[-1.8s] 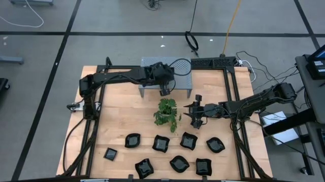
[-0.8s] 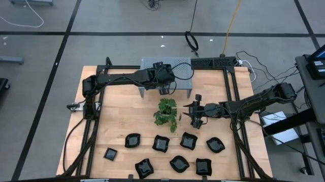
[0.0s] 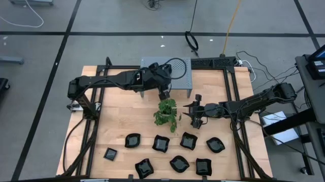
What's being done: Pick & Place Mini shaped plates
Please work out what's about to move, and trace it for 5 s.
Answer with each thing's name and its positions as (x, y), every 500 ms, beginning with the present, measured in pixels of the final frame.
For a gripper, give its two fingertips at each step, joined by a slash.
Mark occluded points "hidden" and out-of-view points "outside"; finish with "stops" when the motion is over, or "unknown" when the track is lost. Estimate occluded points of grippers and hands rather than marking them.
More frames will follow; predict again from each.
black leaf-shaped plate: (133, 141) (133, 141) (133, 141) hidden hidden (133, 141) (133, 141) (133, 141) (134, 138) (136, 134) (143, 129)
robot's left gripper: (169, 77)/(171, 82) (170, 79)/(173, 84) (167, 77)/(169, 82) (142, 113)/(144, 118) (134, 134)/(134, 139) (132, 147)/(131, 153) (129, 145)/(128, 150) (132, 145)/(131, 150) (132, 140)/(132, 145) (133, 142)/(133, 142) (138, 137)/(138, 137)

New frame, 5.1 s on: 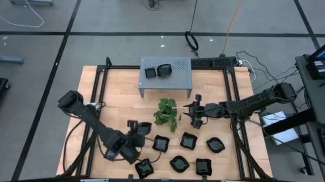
black leaf-shaped plate: (144, 128) (159, 95) (168, 69) (166, 69) stops
robot's left gripper: (141, 134)/(141, 134) (159, 101)/(159, 101) (169, 76)/(169, 77) (166, 74)/(166, 74) (164, 74)/(164, 74) (163, 71)/(164, 74) (165, 88)/(167, 95) (152, 119)/(153, 126) (144, 138)/(143, 145) (115, 147)/(119, 151) (112, 152)/(117, 155)

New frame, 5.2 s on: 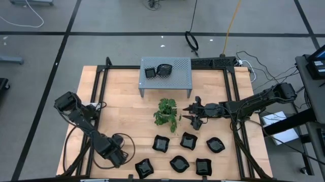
robot's left gripper: (110, 151)/(116, 154) (111, 152)/(113, 153) (115, 154)/(115, 155) (128, 153)/(129, 153) (151, 139)/(152, 139) (160, 93)/(161, 93) (153, 73)/(153, 73) (152, 73)/(152, 74) (151, 72)/(152, 74) (155, 77)/(158, 81) (161, 105)/(162, 111)

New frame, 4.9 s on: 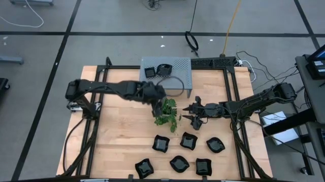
black leaf-shaped plate: (211, 110) (211, 110) (211, 111) (211, 113) (211, 114) (209, 116) (208, 111) (199, 95) (179, 79) (168, 68) (166, 69)
robot's left gripper: (161, 98)/(163, 103) (158, 121)/(159, 127) (155, 132)/(156, 138) (156, 129)/(157, 136) (157, 128)/(157, 134) (157, 128)/(157, 134) (157, 128)/(157, 134) (157, 128)/(157, 134) (157, 128)/(157, 134) (157, 127)/(157, 134) (156, 125)/(156, 131)
robot's right gripper: (182, 115)/(182, 110) (180, 114)/(181, 109) (189, 121)/(189, 116) (213, 120)/(214, 115) (214, 117)/(214, 113) (213, 116)/(213, 113) (212, 113)/(212, 113) (202, 97)/(202, 97) (176, 80)/(176, 80) (167, 73)/(167, 73) (165, 74)/(166, 72)

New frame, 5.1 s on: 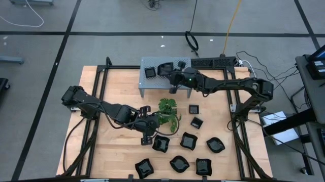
black wavy square plate: (161, 144) (161, 144) (161, 144) (161, 144) (161, 144) (161, 144) (161, 144) (161, 144) (161, 144) (161, 141) (170, 114)
robot's left gripper: (156, 124)/(156, 130) (155, 124)/(156, 130) (155, 124)/(155, 130) (154, 124)/(155, 131) (142, 142)/(141, 148) (140, 145)/(139, 150) (140, 143)/(140, 148) (140, 143)/(140, 148) (139, 142)/(139, 148) (140, 142)/(139, 147) (146, 141)/(145, 147)
robot's right gripper: (164, 74)/(166, 71) (170, 81)/(171, 76) (193, 118)/(192, 113) (194, 121)/(194, 117) (186, 122)/(186, 117) (179, 128)/(178, 123) (174, 139)/(171, 134) (169, 143)/(166, 140) (167, 147)/(165, 145) (166, 145)/(166, 145) (173, 124)/(173, 124)

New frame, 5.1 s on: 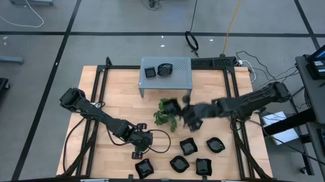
black wavy square plate: (172, 107) (179, 81) (182, 71) stops
robot's left gripper: (148, 142)/(147, 148) (157, 138)/(157, 144) (155, 129)/(155, 135) (152, 124)/(151, 130) (152, 123)/(152, 130) (152, 123)/(152, 130) (153, 123)/(152, 130) (153, 123)/(152, 130) (153, 123)/(152, 130) (153, 123)/(152, 130) (156, 121)/(156, 128)
robot's right gripper: (175, 113)/(175, 113) (180, 79)/(180, 79) (182, 76)/(182, 76) (182, 77)/(183, 73) (190, 92)/(191, 88) (192, 125)/(190, 120) (192, 138)/(190, 134) (193, 154)/(191, 150) (192, 157)/(189, 153) (190, 159)/(188, 154) (189, 154)/(187, 150)

